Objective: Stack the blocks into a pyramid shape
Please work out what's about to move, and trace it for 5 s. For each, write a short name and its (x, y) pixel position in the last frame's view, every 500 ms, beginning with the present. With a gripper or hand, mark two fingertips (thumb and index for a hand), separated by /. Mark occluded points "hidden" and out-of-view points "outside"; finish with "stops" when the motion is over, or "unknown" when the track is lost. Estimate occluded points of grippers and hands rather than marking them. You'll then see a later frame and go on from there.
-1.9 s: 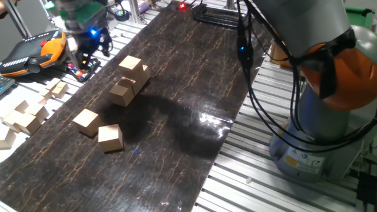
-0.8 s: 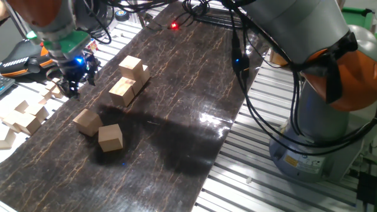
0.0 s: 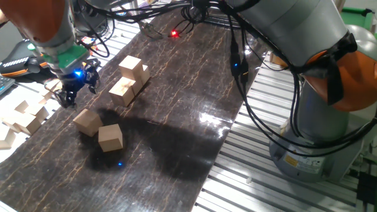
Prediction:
wooden cube: (88, 122) (88, 122) (88, 122) (88, 122) (88, 122) (88, 122) (88, 122) (88, 122) (89, 122) (87, 118) (84, 103)
gripper: (77, 106)/(93, 91) (79, 107)/(93, 93) (78, 107)/(94, 94) (76, 116)/(92, 102) (74, 119)/(90, 103) (74, 122)/(91, 105) (76, 124)/(93, 108) (78, 126)/(94, 111) (80, 126)/(93, 113) (77, 121)/(91, 109) (73, 106)/(88, 96)

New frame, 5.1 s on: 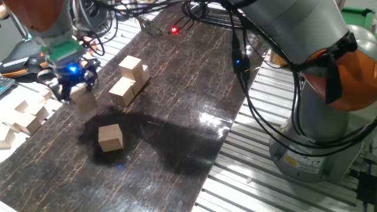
wooden cube: (83, 100) (87, 94) (91, 91) (95, 88) (95, 88) (98, 85) (103, 81) (110, 78) (116, 77) stops
gripper: (74, 100)/(91, 91) (78, 94)/(96, 86) (82, 88)/(100, 82) (86, 86)/(104, 82) (86, 85)/(104, 83) (87, 84)/(104, 84) (96, 75)/(112, 77) (103, 72)/(119, 75) (108, 71)/(123, 75) stops

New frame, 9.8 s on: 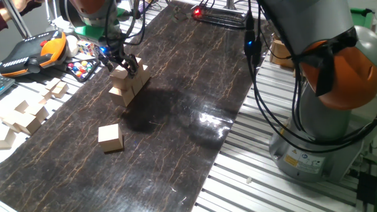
gripper: (110, 68)/(130, 75) (105, 64)/(126, 71) (96, 68)/(119, 72) (93, 74)/(114, 77) (90, 81)/(111, 81) (91, 90)/(108, 89) (96, 92)/(102, 91) (99, 92)/(99, 92) (99, 92)/(99, 92) (98, 94)/(98, 94) (90, 106)/(91, 106)

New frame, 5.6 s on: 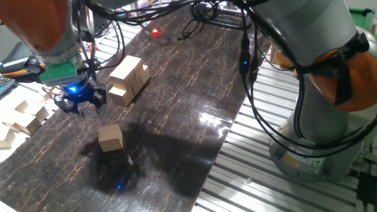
gripper: (84, 114)/(97, 111) (83, 118)/(108, 113) (85, 122)/(112, 116) (85, 123)/(112, 117) (85, 122)/(112, 117) (88, 124)/(115, 117) (92, 126)/(119, 121) (93, 130)/(120, 125) (94, 131)/(120, 126) (93, 133)/(120, 129) (94, 136)/(120, 131)

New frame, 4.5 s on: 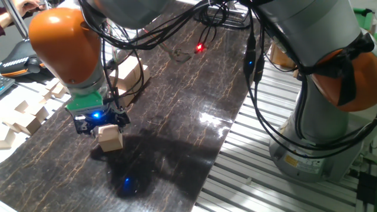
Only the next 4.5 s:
wooden cube: (110, 138) (110, 138) (107, 133) (105, 129) (103, 123) (103, 112) (104, 104) (105, 100) stops
human hand: (38, 7)/(41, 4) (40, 9)/(44, 6) outside outside outside (18, 28)/(31, 22) (18, 29)/(31, 24) (18, 29)/(30, 25) (14, 24)/(14, 18) (11, 19)/(9, 14)
gripper: (93, 133)/(120, 129) (94, 136)/(120, 131) (97, 136)/(118, 132) (94, 130)/(114, 125) (90, 121)/(110, 113) (90, 112)/(109, 102) (92, 108)/(109, 97) (93, 102)/(109, 91) stops

